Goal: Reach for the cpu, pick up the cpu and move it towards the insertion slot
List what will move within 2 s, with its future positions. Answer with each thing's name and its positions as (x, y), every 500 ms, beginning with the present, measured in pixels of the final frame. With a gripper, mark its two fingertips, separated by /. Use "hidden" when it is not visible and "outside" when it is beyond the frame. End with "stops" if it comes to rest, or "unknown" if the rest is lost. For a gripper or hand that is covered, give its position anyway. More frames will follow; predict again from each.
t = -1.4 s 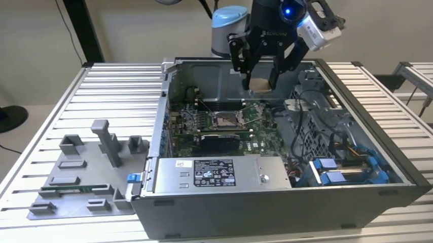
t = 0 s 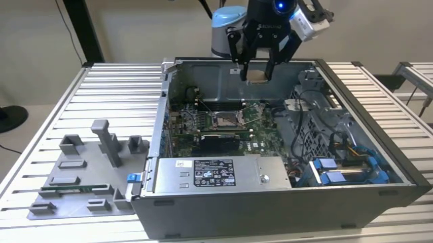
square silver CPU: (256, 77) (253, 72) (247, 69) (242, 66) (238, 63)
gripper: (256, 82)/(256, 82) (253, 77)/(253, 77) (247, 73)/(247, 73) (242, 70)/(242, 70) (239, 66)/(239, 66)

